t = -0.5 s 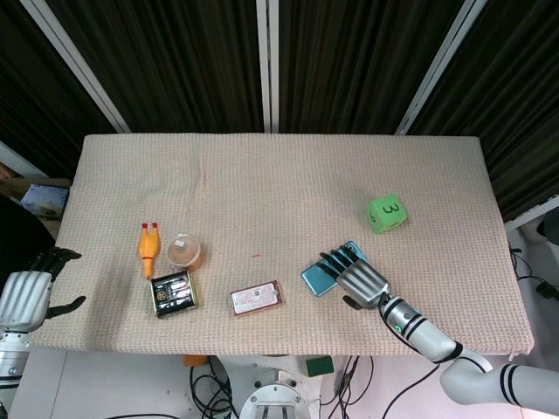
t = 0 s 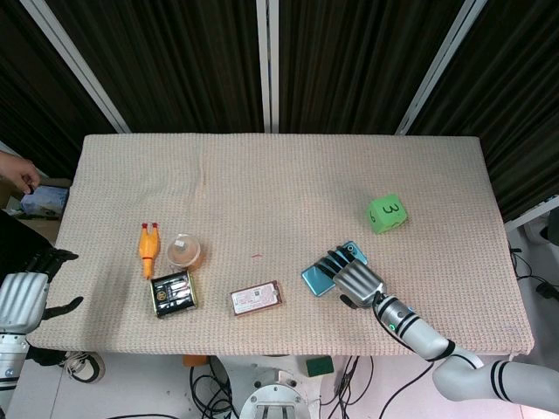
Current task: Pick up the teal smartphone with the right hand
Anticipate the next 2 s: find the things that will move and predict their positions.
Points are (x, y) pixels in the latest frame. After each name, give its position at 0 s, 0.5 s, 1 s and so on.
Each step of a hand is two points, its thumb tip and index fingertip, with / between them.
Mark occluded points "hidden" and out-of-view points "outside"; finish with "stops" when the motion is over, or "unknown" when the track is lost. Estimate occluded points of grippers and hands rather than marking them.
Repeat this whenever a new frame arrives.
right robot hand: (341, 297)/(315, 264) (341, 295)/(320, 265) (335, 289)/(317, 265) (330, 279)/(318, 266) (331, 274)/(307, 248)
human hand: (28, 192)/(35, 188) (2, 244)/(8, 237) (1, 257)/(7, 250) outside (18, 232)/(27, 232)

